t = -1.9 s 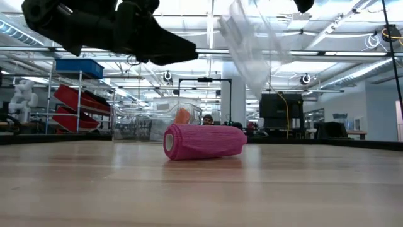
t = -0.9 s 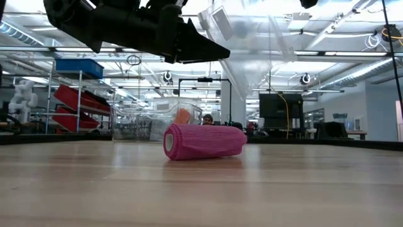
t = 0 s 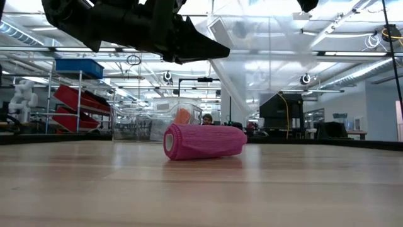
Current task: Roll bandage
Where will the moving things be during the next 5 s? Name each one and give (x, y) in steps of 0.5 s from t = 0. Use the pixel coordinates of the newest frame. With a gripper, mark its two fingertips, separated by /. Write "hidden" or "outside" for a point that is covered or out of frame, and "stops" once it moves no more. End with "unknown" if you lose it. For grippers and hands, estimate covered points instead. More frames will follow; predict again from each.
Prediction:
clear plastic zip bag: (256, 50) (242, 45) (232, 43) (232, 47) (228, 50) (218, 65) (213, 55) (205, 49) (211, 40) (223, 60) (236, 79)
robot's left gripper: (228, 53)/(228, 53) (210, 45)/(210, 45) (206, 42)/(206, 42) (205, 51)/(205, 51) (209, 38)/(209, 37) (210, 31)/(210, 31) (212, 20)/(212, 20) (213, 13)/(213, 12) outside (202, 22)/(202, 7) (200, 22)/(194, 21)
robot's right gripper: outside outside outside outside (231, 14)/(238, 11) (210, 48)/(225, 38) (215, 49)/(218, 47) (220, 22)/(220, 22) (227, 20)/(227, 20) (267, 39)/(267, 39) (268, 44)/(268, 44)

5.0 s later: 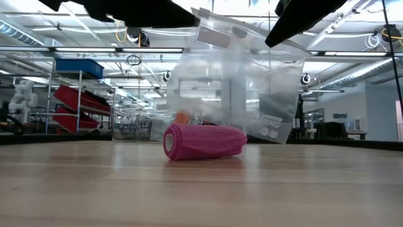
clear plastic zip bag: (236, 79) (223, 79) (219, 69) (215, 71) (212, 73) (209, 75) (211, 74) (208, 80) (216, 88) (201, 99) (196, 108)
robot's left gripper: (200, 22)/(194, 21) (199, 25)/(196, 25) (196, 30)/(196, 30) (195, 34)/(195, 34) (195, 34)/(195, 34) (195, 29)/(195, 29) (198, 25)/(198, 25) (197, 43)/(196, 42) (186, 37)/(185, 32) (190, 34)/(191, 28) (204, 60)/(206, 56)
robot's right gripper: (268, 44)/(268, 44) (256, 44)/(256, 44) (249, 25)/(249, 27) (247, 4)/(246, 12) (242, 27)/(242, 31) (243, 36)/(243, 37) (238, 39)/(238, 41) (233, 50)/(233, 50) (240, 61)/(240, 61) (229, 67)/(229, 67) (218, 91)/(218, 91)

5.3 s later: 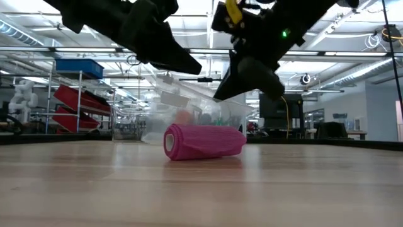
clear plastic zip bag: (194, 113) (195, 113) (196, 112) (198, 112) (200, 114) (207, 113) (216, 111) (223, 108) (221, 105) (212, 104) (204, 102)
robot's left gripper: (200, 71)/(200, 69) (191, 85)/(190, 85) (191, 87)/(191, 87) (192, 86)/(192, 86) (198, 84)/(198, 84) (204, 84)/(205, 84) (213, 71)/(213, 71) (218, 61)/(218, 60) (213, 71)/(213, 70) (197, 63)/(197, 63) (192, 80)/(193, 80)
robot's right gripper: (215, 98)/(215, 98) (204, 89)/(204, 89) (205, 93)/(205, 93) (212, 71)/(213, 70) (206, 38)/(206, 35) (216, 63)/(214, 58) (222, 73)/(221, 69) (228, 79)/(227, 76) (236, 87)/(236, 87) (226, 78)/(225, 77) (241, 88)/(233, 84)

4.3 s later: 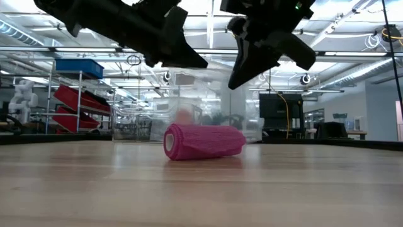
clear plastic zip bag: (215, 105) (207, 103) (199, 101) (198, 108) (200, 116) (201, 125) (198, 124) (198, 121) (190, 125) (185, 128) (183, 126)
robot's left gripper: (205, 66)/(205, 66) (193, 73)/(193, 73) (191, 68)/(191, 68) (196, 73)/(196, 73) (199, 104)/(199, 104) (210, 108)/(210, 108) (210, 105)/(210, 105) (210, 94)/(210, 94) (197, 101)/(197, 101) (193, 105)/(193, 105) (190, 103)/(190, 104)
robot's right gripper: (234, 87)/(234, 87) (236, 91)/(233, 88) (248, 79)/(234, 78) (220, 74)/(218, 67) (220, 119)/(221, 111) (218, 131)/(218, 123) (209, 114)/(209, 113) (209, 123)/(209, 123) (213, 129)/(212, 126) (214, 120)/(209, 113) (216, 113)/(207, 118)

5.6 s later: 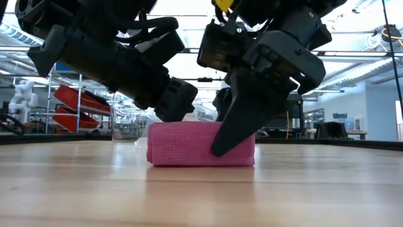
pink bandage roll: (201, 144) (224, 111) (230, 112) (231, 114) (231, 113) (230, 117) (233, 133) (232, 134) (228, 130) (222, 118) (222, 116)
clear plastic zip bag: (183, 127) (180, 128) (176, 130) (174, 129) (172, 128) (170, 127) (170, 128) (167, 129) (165, 128) (161, 125) (158, 122)
robot's left gripper: (192, 108)/(192, 108) (188, 112)/(188, 112) (194, 114)/(194, 114) (200, 106)/(200, 106) (200, 105)/(200, 105) (201, 103)/(201, 103) (202, 99)/(202, 100) (205, 116)/(205, 116) (204, 129)/(204, 129) (204, 134)/(204, 134) (208, 101)/(208, 100)
robot's right gripper: (213, 151)/(207, 153) (235, 121)/(235, 121) (237, 118)/(239, 118) (234, 118)/(236, 119) (234, 118)/(236, 118) (234, 124)/(236, 124) (238, 139)/(240, 138) (236, 143)/(238, 143) (233, 136)/(235, 137) (222, 121)/(225, 123) (223, 120)/(225, 121)

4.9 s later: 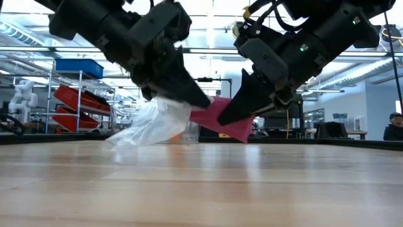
pink bandage roll: (222, 118) (226, 114) (232, 112) (226, 99) (210, 89) (182, 102) (178, 89) (181, 71) (171, 75) (174, 84) (181, 72)
clear plastic zip bag: (158, 122) (160, 120) (160, 115) (154, 109) (144, 102) (115, 106) (116, 96) (123, 82) (107, 73) (108, 65) (120, 58)
robot's left gripper: (207, 104)/(207, 104) (220, 84)/(221, 83) (218, 68)/(218, 67) (204, 76)/(204, 75) (172, 70)/(172, 69) (157, 77)/(156, 77) (131, 91)/(130, 91) (138, 60)/(137, 60) (171, 37)/(170, 37) (166, 38)/(166, 38) (176, 31)/(175, 31)
robot's right gripper: (222, 121)/(224, 122) (217, 108)/(218, 109) (243, 124)/(244, 124) (225, 98)/(227, 100) (216, 92)/(218, 97) (171, 86)/(174, 93) (157, 75)/(160, 83) (177, 70)/(180, 78) (158, 74)/(162, 83) (162, 94)/(166, 100) (156, 74)/(161, 77)

